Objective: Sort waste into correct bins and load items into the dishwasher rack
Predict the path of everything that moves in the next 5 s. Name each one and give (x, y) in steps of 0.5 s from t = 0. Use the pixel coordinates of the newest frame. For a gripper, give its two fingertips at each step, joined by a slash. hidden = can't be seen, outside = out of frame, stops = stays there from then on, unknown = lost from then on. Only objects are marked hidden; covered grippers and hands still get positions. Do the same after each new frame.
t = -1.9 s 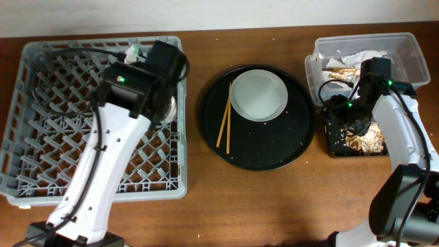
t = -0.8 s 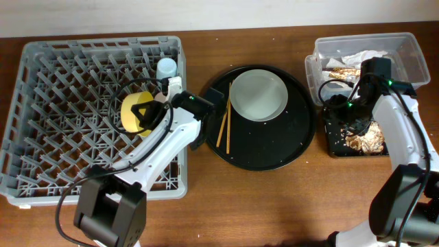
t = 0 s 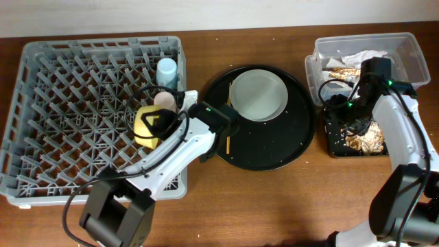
yellow bowl: (149, 126) (162, 139) (163, 142) stops
grey plate: (259, 95) (259, 95) (259, 95) (259, 95) (260, 97) (269, 105) (275, 111) (278, 116) (260, 99) (138, 61) (114, 57)
wooden chopstick: (229, 118) (229, 118) (229, 118) (229, 118) (229, 118) (226, 119) (225, 119) (225, 117) (227, 110) stops
wooden chopstick: (226, 113) hidden (226, 113) (226, 113) (225, 113) (223, 113) (222, 113) (223, 111) (226, 103) stops
robot's left gripper: (139, 119)/(146, 124) (156, 118)/(178, 128) (220, 92)/(247, 104) (243, 99)/(252, 101) (236, 112)/(245, 112) (249, 124)/(258, 124) (263, 120)/(275, 124) (243, 112)/(254, 115) (245, 106)/(245, 106) (118, 42)/(118, 42) (93, 50)/(93, 50)

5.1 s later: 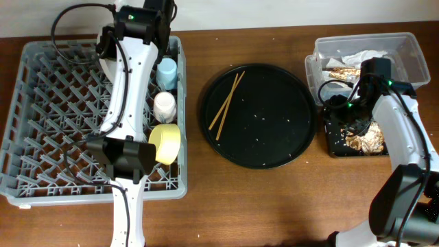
grey plate: (115, 58) (118, 66) (127, 81) stops
wooden chopstick: (227, 107) (227, 107) (227, 107) (227, 107) (229, 108) (230, 109) (182, 84) (150, 75) (152, 92) stops
robot's left gripper: (98, 50)/(98, 50) (101, 55)/(101, 55) (89, 52)/(122, 61) (205, 67)/(229, 76) (225, 110)/(240, 116) (232, 118)/(232, 118) (209, 75)/(209, 75) (151, 57)/(151, 57) (138, 76)/(159, 77) (213, 92)/(227, 96) (227, 114)/(237, 119)

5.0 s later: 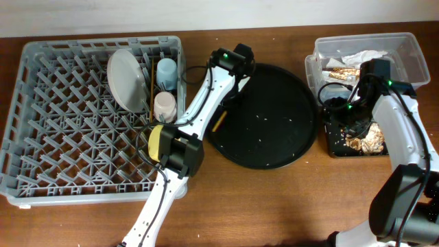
wooden chopstick: (231, 102) (192, 87) (150, 79) (153, 90) stops
robot's left gripper: (228, 114)/(235, 117) (207, 78)/(207, 78) (147, 83)/(149, 83) (140, 75)/(161, 74) (125, 54)/(165, 55) (125, 54)/(165, 55) (125, 54)/(165, 55) (122, 53)/(162, 55) (86, 56)/(134, 62) (103, 152)/(143, 157) (104, 157)/(144, 162)
robot's right gripper: (324, 119)/(345, 130) (324, 119)/(345, 130) (324, 120)/(345, 130) (322, 121)/(344, 131) (342, 131)/(386, 136) (333, 133)/(375, 132) (306, 149)/(341, 147) stops

